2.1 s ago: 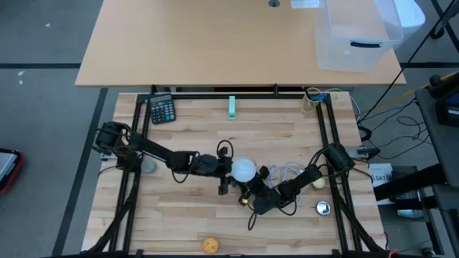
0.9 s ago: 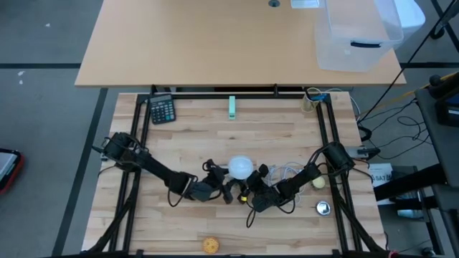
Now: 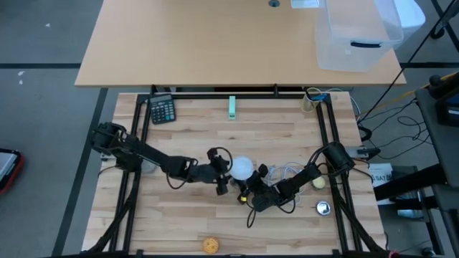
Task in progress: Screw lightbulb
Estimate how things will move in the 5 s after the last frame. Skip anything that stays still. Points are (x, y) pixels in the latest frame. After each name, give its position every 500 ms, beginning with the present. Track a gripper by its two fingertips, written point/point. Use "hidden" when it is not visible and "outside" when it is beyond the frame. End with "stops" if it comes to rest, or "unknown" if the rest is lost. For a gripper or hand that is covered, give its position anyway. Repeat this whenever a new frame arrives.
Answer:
robot's left gripper: (233, 163)/(236, 174) (238, 165)/(239, 178) (241, 165)/(240, 178) (240, 166)/(240, 176) (238, 167)/(240, 175) (241, 170)/(244, 177) (238, 172)/(243, 183) (232, 173)/(235, 187) (230, 170)/(230, 182) (233, 165)/(231, 177) (237, 165)/(233, 176)

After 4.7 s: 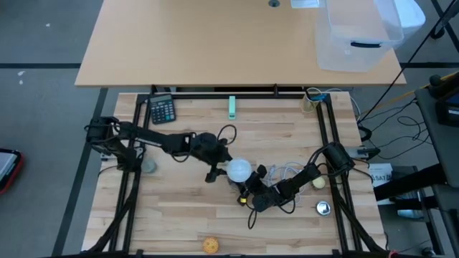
robot's left gripper: (235, 163)/(232, 174) (238, 168)/(234, 180) (242, 169)/(237, 181) (243, 170)/(241, 180) (241, 168)/(242, 178) (238, 168)/(241, 177) (239, 168)/(243, 176) (238, 167)/(243, 174) (239, 166)/(243, 173) (240, 170)/(244, 181) (238, 170)/(242, 183)

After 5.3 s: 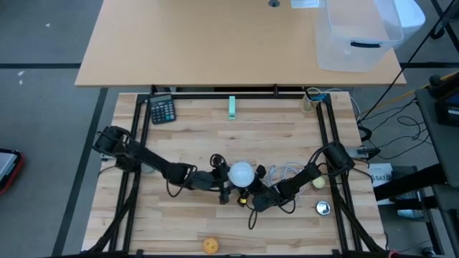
robot's left gripper: (240, 173)/(242, 186) (241, 173)/(241, 187) (242, 175)/(239, 188) (239, 171)/(237, 184) (238, 171)/(236, 184) (241, 167)/(239, 181) (240, 169)/(239, 180) (239, 172)/(241, 180) (234, 172)/(236, 181) (224, 178)/(226, 187) (210, 188)/(214, 196)

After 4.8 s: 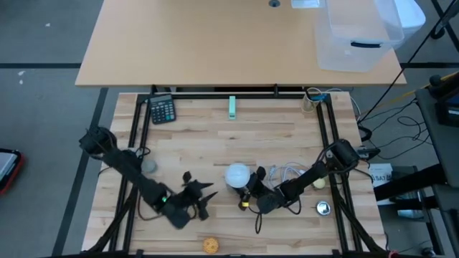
white light bulb: (237, 176) (237, 176) (237, 176) (236, 177) (234, 177) (232, 178) (232, 180) (232, 183) (232, 179) (228, 175) (226, 186)
round lamp socket base: (237, 184) (236, 185) (236, 185) (235, 186) (234, 188) (232, 189) (232, 191) (232, 193) (232, 190) (228, 188) (226, 196)
robot's left gripper: (214, 184)/(218, 192) (210, 190)/(214, 197) (210, 190)/(214, 197) (211, 191)/(215, 198) (218, 186)/(224, 195) (229, 183)/(235, 195) (233, 178)/(238, 190) (236, 185)/(239, 195) (236, 182)/(239, 191) (233, 176)/(237, 184) (233, 177)/(237, 185)
robot's right gripper: (231, 184)/(237, 175) (230, 181)/(236, 172) (231, 178)/(235, 172) (230, 181)/(233, 175) (227, 181)/(230, 175) (226, 182)/(229, 175) (225, 183)/(228, 177) (226, 186)/(228, 179) (226, 184)/(229, 177) (223, 180)/(226, 174) (221, 182)/(225, 176)

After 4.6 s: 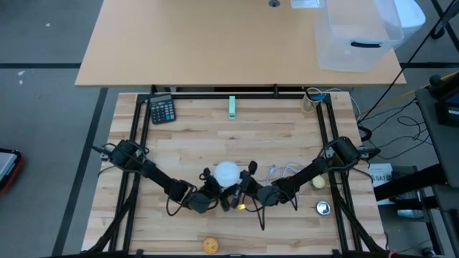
white light bulb: (227, 174) (226, 189) (225, 204) (227, 208) (230, 208) (234, 207) (238, 206) (242, 207) (241, 208) (240, 207) (237, 206)
round lamp socket base: (227, 187) (226, 199) (226, 211) (228, 213) (230, 214) (234, 213) (236, 214) stops
white power cord with switch: (284, 181) (283, 185) (283, 188) (283, 193) (283, 199) (283, 201) (283, 201) (283, 203) (281, 210) (281, 213) (281, 214)
robot's left gripper: (232, 175)/(237, 183) (232, 178)/(237, 186) (232, 196)/(234, 205) (234, 208)/(233, 217) (235, 207)/(234, 217) (236, 207)/(235, 217) (237, 209)/(236, 218) (241, 214)/(238, 224) (240, 218)/(234, 226) (241, 218)/(235, 227) (240, 208)/(237, 222)
robot's right gripper: (222, 179)/(225, 173) (221, 185)/(224, 178) (220, 206)/(220, 199) (223, 223)/(220, 216) (229, 222)/(224, 216) (236, 219)/(230, 215) (239, 219)/(232, 215) (241, 220)/(234, 216) (240, 222)/(233, 218) (240, 221)/(233, 217) (237, 217)/(230, 213)

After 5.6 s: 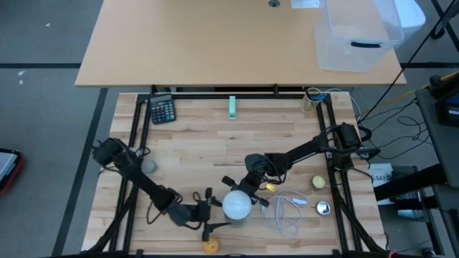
white light bulb: (237, 205) (235, 203) (232, 198) (229, 193) (226, 192) (229, 198) (231, 204) (230, 200) (228, 195) (226, 189) (220, 180)
round lamp socket base: (237, 216) (235, 213) (232, 208) (229, 203) (227, 201) (230, 205) (233, 209) (232, 206) (230, 202) (228, 198) (224, 188)
white power cord with switch: (282, 213) (282, 213) (280, 213) (279, 213) (278, 214) (278, 215) (278, 216) (275, 222) (271, 231) (268, 239) (263, 238)
robot's left gripper: (231, 209)/(230, 225) (227, 201)/(230, 216) (228, 196)/(233, 210) (226, 191)/(233, 203) (229, 190)/(235, 198) (230, 197)/(234, 205) (235, 207)/(235, 216) (237, 213)/(232, 221) (237, 209)/(232, 217) (233, 190)/(231, 199) (228, 167)/(230, 176)
robot's right gripper: (236, 216)/(229, 212) (232, 213)/(226, 208) (228, 206)/(222, 201) (225, 203)/(220, 198) (224, 201)/(219, 195) (226, 205)/(221, 200) (230, 213)/(224, 208) (231, 215)/(225, 210) (230, 212)/(224, 207) (226, 203)/(221, 198) (220, 186)/(216, 180)

